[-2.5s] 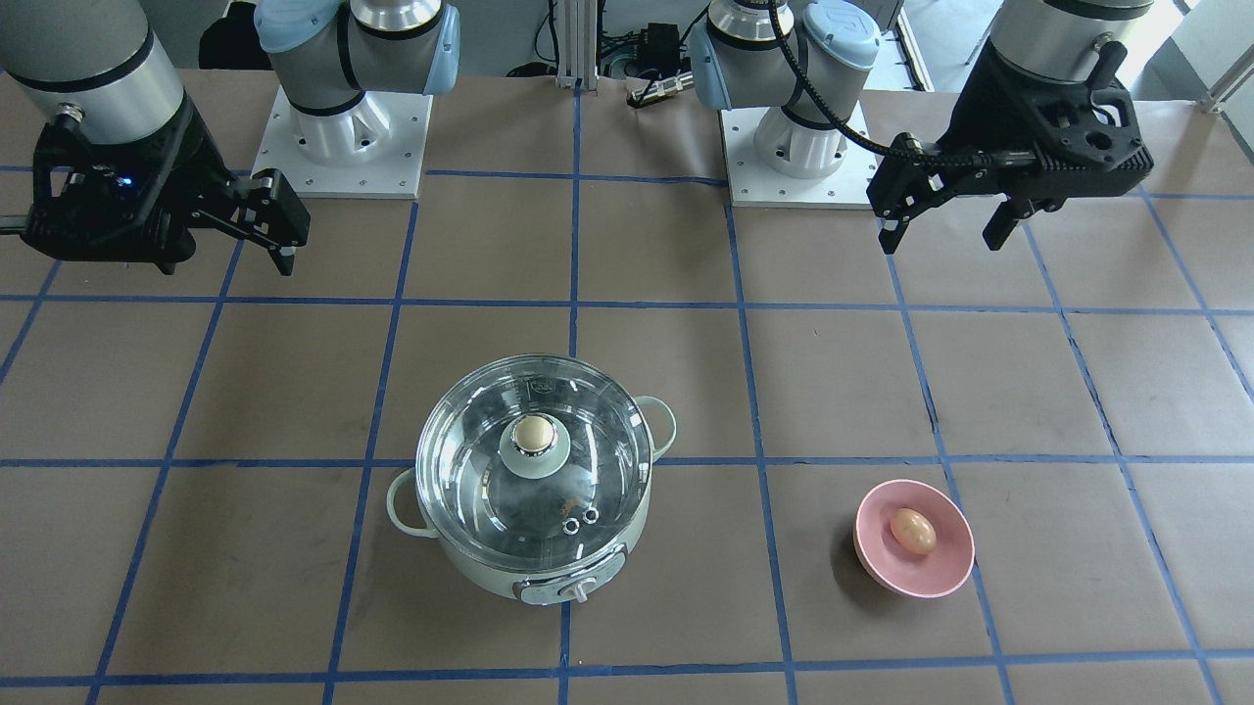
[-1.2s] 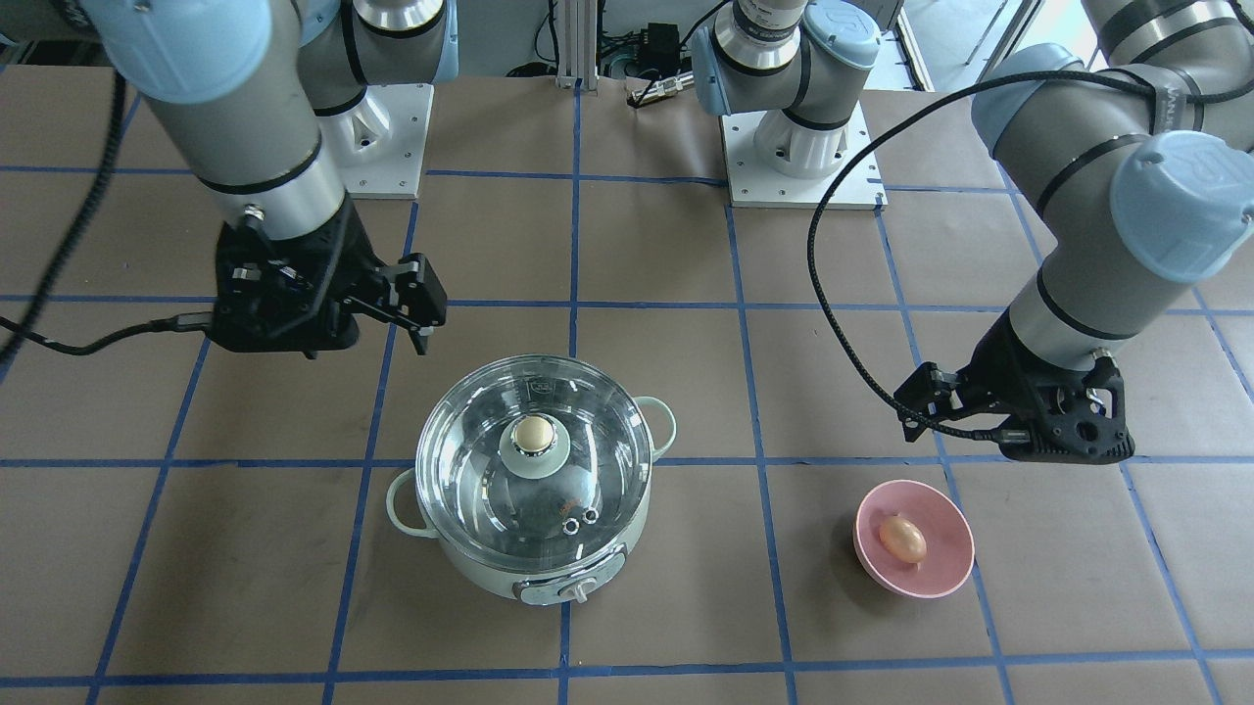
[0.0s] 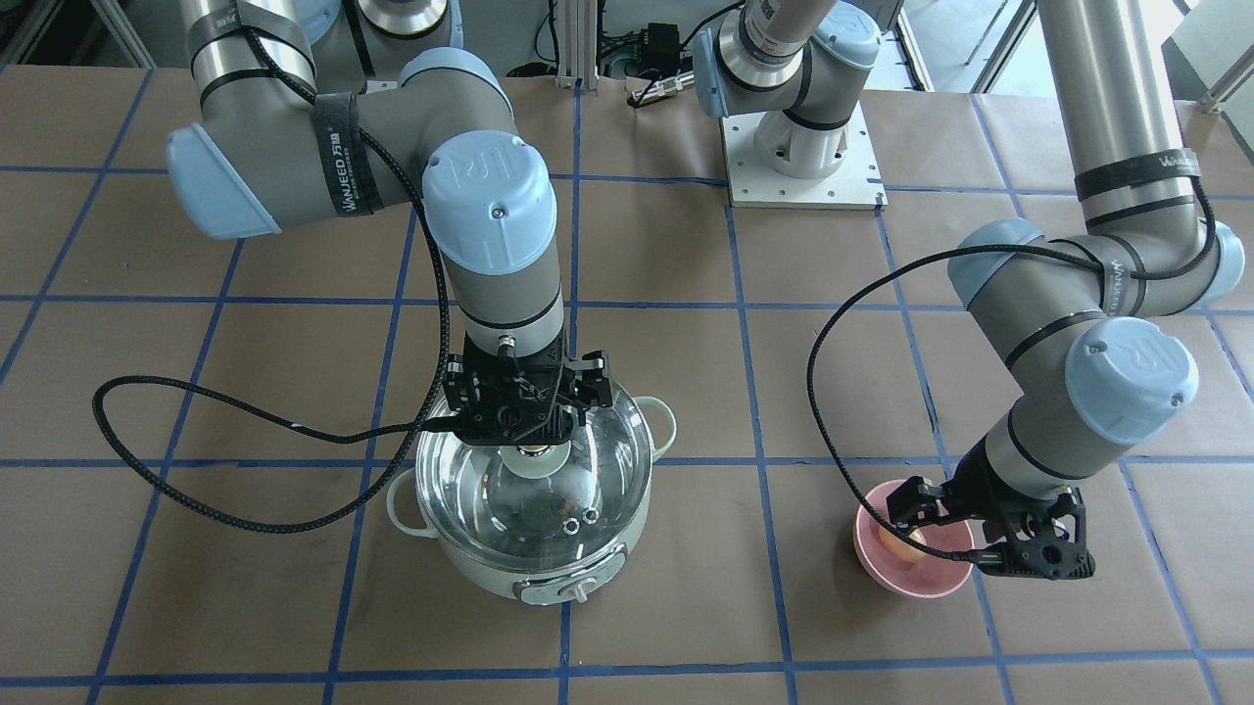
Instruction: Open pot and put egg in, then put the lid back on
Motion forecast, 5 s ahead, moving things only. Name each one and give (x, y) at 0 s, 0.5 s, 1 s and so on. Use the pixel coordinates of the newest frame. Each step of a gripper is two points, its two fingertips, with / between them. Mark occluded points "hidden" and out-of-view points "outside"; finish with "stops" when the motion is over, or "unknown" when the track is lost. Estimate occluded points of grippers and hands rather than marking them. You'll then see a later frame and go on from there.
glass pot lid with knob: (533, 458) (533, 458) (533, 458) (533, 458) (533, 458) (532, 457) (529, 451) (526, 446) (434, 428) (313, 406) (191, 384)
brown egg: (901, 539) hidden hidden (913, 544) (907, 547) (906, 545) (917, 530) (928, 515) (846, 493) (733, 469) (620, 445)
robot's left gripper: (983, 534)/(903, 531) (964, 546)/(889, 550) (949, 543)/(879, 552) (938, 540)/(869, 550) (927, 535)/(866, 544) (918, 536)/(869, 542) (916, 539)/(882, 544) (941, 518)/(905, 524) (908, 477)/(868, 484) (762, 454)/(717, 459) (642, 427)/(596, 430)
robot's right gripper: (579, 420)/(495, 421) (575, 430)/(506, 430) (573, 439)/(503, 440) (568, 448)/(497, 448) (568, 447)/(498, 447) (562, 447)/(503, 447) (558, 445)/(512, 445) (555, 432)/(508, 432) (481, 380)/(428, 383) (324, 348)/(266, 353) (209, 346)/(147, 350)

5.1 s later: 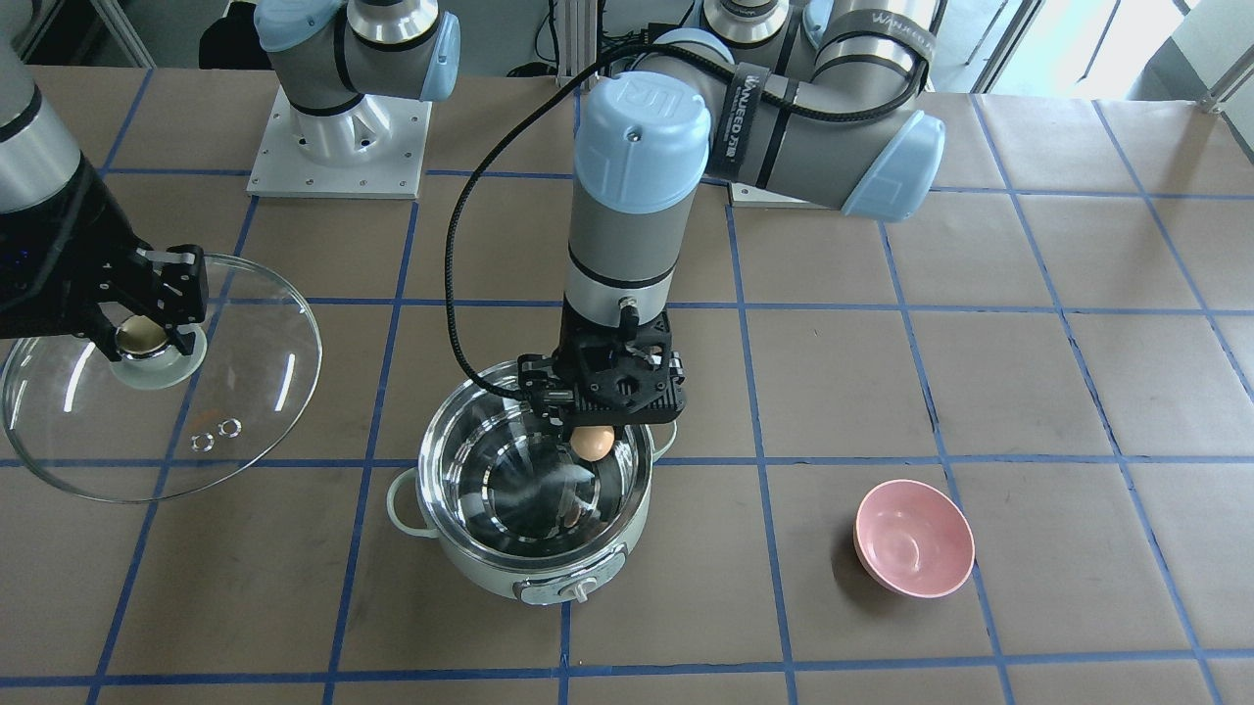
glass pot lid with knob: (161, 378) (145, 380) (129, 382) (119, 385) (123, 389) (128, 393) (145, 398) (223, 406) (359, 416) (467, 427) (515, 433)
brown egg: (592, 439) (576, 464) (560, 488) (549, 505) (552, 494) (554, 484) stops
robot's left gripper: (615, 433)/(570, 435) (576, 467)/(534, 469) (571, 479)/(530, 481) (564, 481)/(526, 482) (560, 481)/(522, 482) (571, 478)/(514, 479) (598, 414)/(511, 413) (800, 322)/(700, 328) (977, 267)/(874, 274) (983, 243)/(878, 242) (973, 244)/(871, 239)
robot's right gripper: (190, 347)/(128, 351) (138, 354)/(76, 361) (141, 357)/(80, 365) (140, 357)/(79, 365) (145, 359)/(85, 367) (149, 366)/(90, 374) (159, 368)/(100, 377) (242, 375)/(183, 385) (382, 378)/(328, 391) (499, 394)/(450, 407) (545, 402)/(500, 415)

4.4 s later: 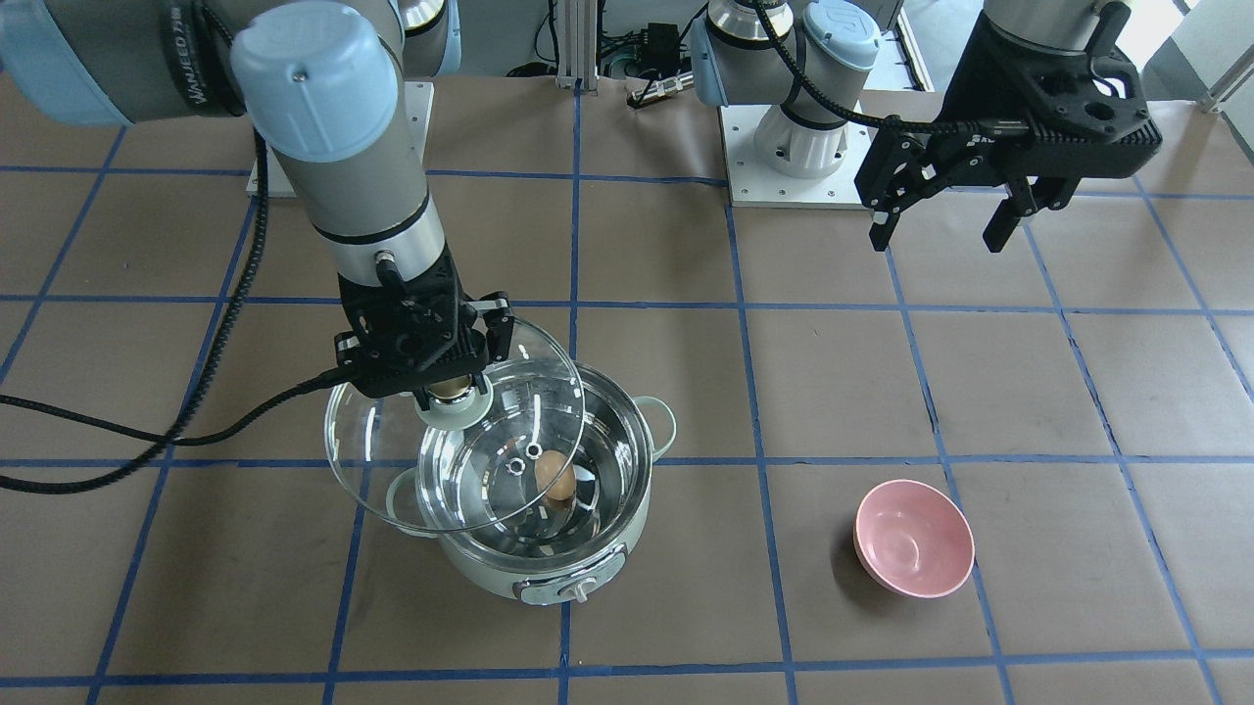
glass pot lid with knob: (455, 425) (503, 432) (531, 438) (539, 444) (543, 449) (538, 452) stops
robot's right gripper: (475, 389)/(425, 402) (538, 402)/(492, 414) (558, 404)/(513, 417) (568, 410)/(523, 423) (566, 420)/(522, 433) (561, 424)/(516, 436) (562, 429)/(517, 440) (562, 433)/(518, 445) stops

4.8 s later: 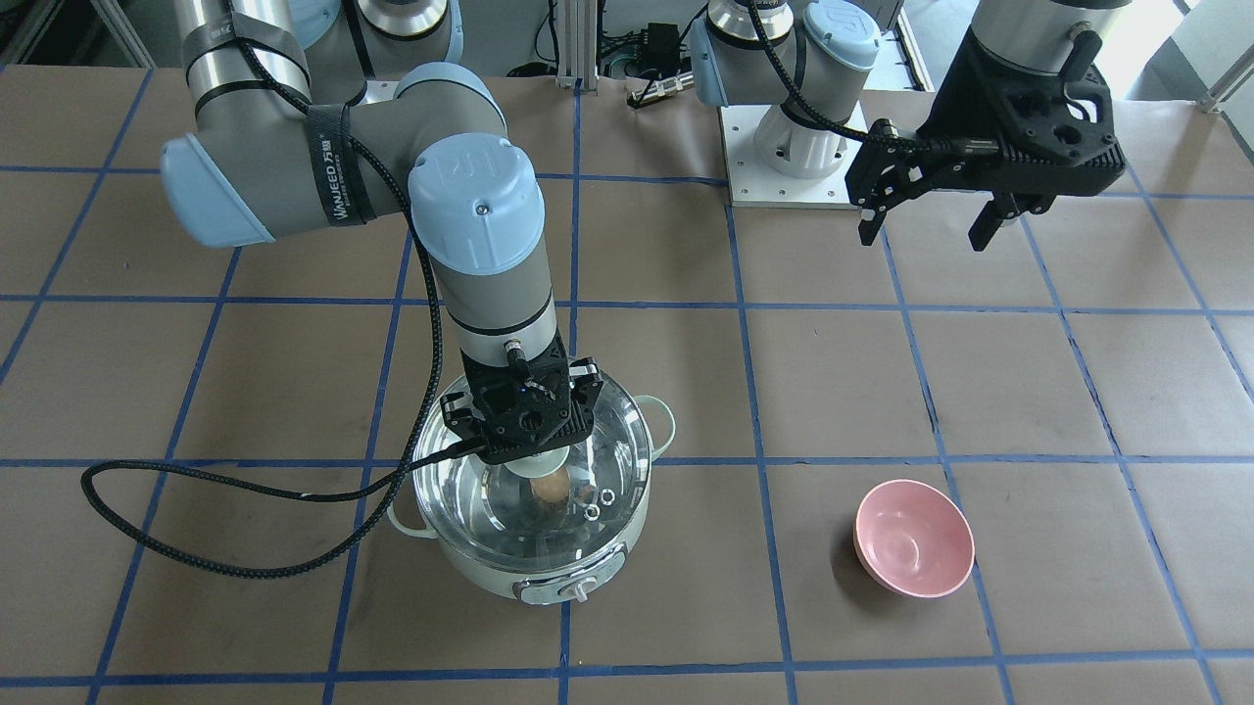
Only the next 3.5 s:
robot's right gripper: (558, 440)/(512, 452) (559, 441)/(514, 453) (558, 440)/(514, 453) (571, 438)/(502, 456) (563, 409)/(473, 429) (422, 337)/(320, 344) (309, 291)/(200, 296) (291, 280)/(186, 283)

